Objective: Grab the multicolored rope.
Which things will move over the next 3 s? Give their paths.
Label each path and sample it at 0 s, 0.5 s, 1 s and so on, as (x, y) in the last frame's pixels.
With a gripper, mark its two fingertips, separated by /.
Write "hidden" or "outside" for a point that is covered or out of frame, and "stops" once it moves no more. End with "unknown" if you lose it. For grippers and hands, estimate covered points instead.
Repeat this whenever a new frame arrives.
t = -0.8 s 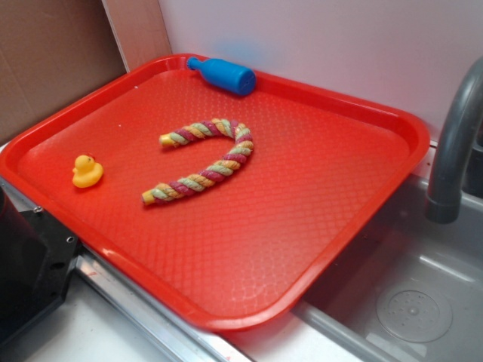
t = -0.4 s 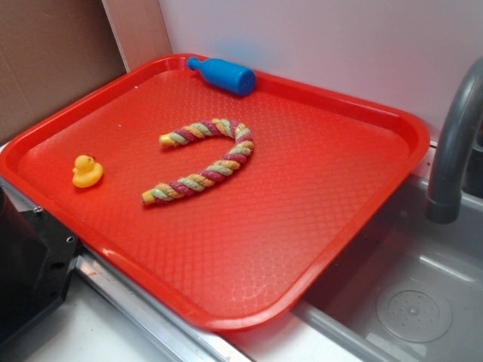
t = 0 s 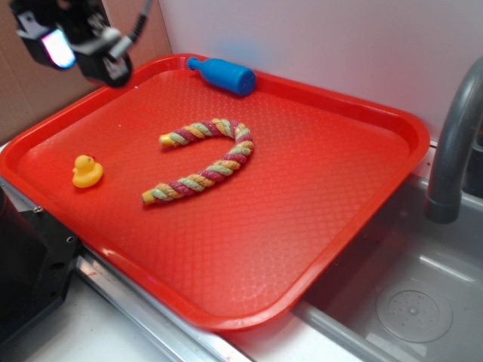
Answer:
multicolored rope: (208, 160) (209, 161) (209, 161) (209, 162) (172, 129) (126, 88) (80, 47)
robot's right gripper: (66, 64)/(110, 76) (167, 126)/(208, 139) (201, 159)/(244, 178) (212, 161)/(253, 179) (223, 166)/(244, 174) (187, 165)/(203, 174) (98, 68)/(116, 74)

